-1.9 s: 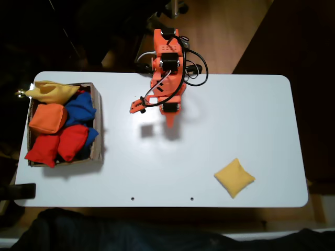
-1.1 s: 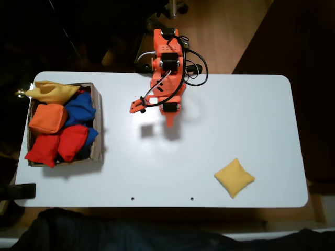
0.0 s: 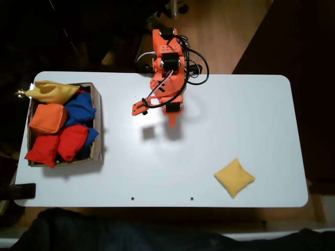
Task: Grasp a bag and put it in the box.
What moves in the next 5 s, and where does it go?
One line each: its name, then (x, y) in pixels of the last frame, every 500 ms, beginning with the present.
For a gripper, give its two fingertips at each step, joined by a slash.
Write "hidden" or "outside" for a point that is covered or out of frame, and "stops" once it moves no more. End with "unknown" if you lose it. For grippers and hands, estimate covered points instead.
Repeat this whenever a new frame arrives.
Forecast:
gripper: (172, 127)/(172, 127) (172, 130)/(172, 130) (175, 131)/(175, 131) (183, 133)/(183, 133) (195, 136)/(195, 136) (206, 142)/(206, 142) (214, 153)/(214, 153) (223, 158)/(224, 158) (226, 165)/(244, 169) (226, 161)/(250, 165) (227, 164)/(250, 166)

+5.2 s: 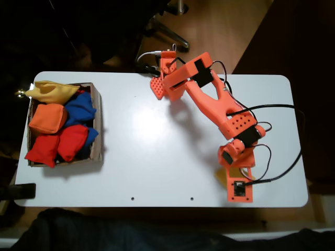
gripper: (227, 167)/(250, 168) (233, 174)/(255, 168) (232, 173)/(253, 163) (226, 169)/(246, 158) (222, 169)/(241, 158) (219, 171)/(242, 157) (217, 174)/(240, 161) (221, 176)/(244, 162) (222, 177)/(245, 164) (221, 180)/(244, 167) (220, 182)/(242, 170)

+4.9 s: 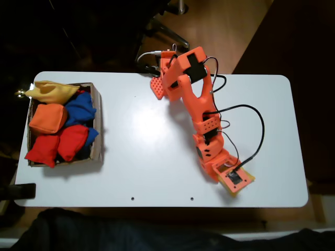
yellow bean bag: (234, 178) (235, 179) (238, 181) (236, 176) (242, 175) (234, 173) (211, 164) (187, 153) (161, 141) (119, 128) (80, 120)
gripper: (220, 182)/(242, 169) (225, 182)/(238, 174) (229, 180)/(233, 177) (229, 176)/(232, 174) (236, 173)/(240, 171) (227, 170)/(231, 169) (205, 161)/(209, 160) (186, 147)/(190, 148) (161, 135)/(164, 137) (123, 125)/(124, 127) (88, 118)/(85, 120)

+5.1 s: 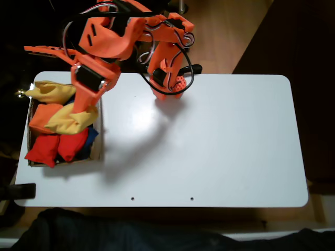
yellow bean bag: (72, 118) (56, 121) (56, 125) (61, 128) (66, 131) (72, 133) stops
gripper: (82, 118)/(79, 120) (64, 120)/(60, 122) (65, 123)/(62, 125) (69, 124)/(65, 127) (71, 123)/(54, 134) (69, 123)/(41, 136) (81, 119)/(37, 135) (110, 119)/(75, 133) (146, 126)/(132, 138) (172, 137)/(172, 150) (174, 146)/(175, 156)

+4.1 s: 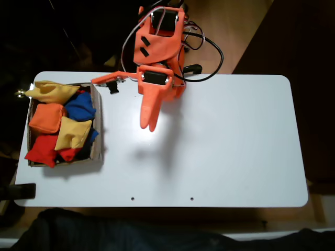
gripper: (153, 129)/(142, 140) (174, 139)/(175, 153) (174, 146)/(175, 154) (171, 144)/(171, 145) (170, 138)/(170, 138) (170, 132)/(170, 132) (171, 127)/(171, 127) stops

